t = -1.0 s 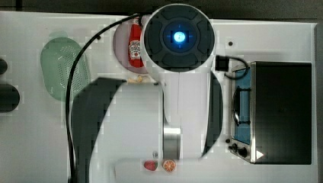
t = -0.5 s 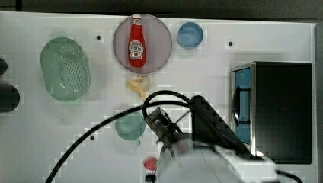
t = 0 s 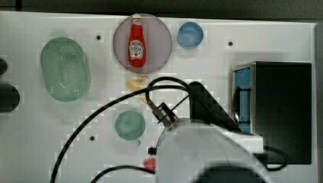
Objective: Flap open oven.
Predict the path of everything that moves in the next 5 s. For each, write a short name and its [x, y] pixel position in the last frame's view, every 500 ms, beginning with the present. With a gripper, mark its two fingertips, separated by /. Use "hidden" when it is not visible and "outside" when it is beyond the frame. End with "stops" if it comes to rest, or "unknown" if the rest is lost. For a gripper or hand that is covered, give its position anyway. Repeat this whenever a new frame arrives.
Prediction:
blue oven door with black handle: [242, 105] [242, 105] [242, 105] [242, 105] [242, 105] [242, 105] [242, 105] [242, 105] [238, 105] [230, 105] [216, 104]
gripper: [184, 135]/[173, 122] [187, 138]/[178, 129] [216, 127]/[206, 122] [245, 122]/[236, 118] [251, 114]/[243, 112] [251, 115]/[243, 114] [252, 111]/[243, 109] [252, 111]/[243, 110] [242, 109]/[233, 108] [228, 105]/[220, 104] [201, 104]/[196, 105]

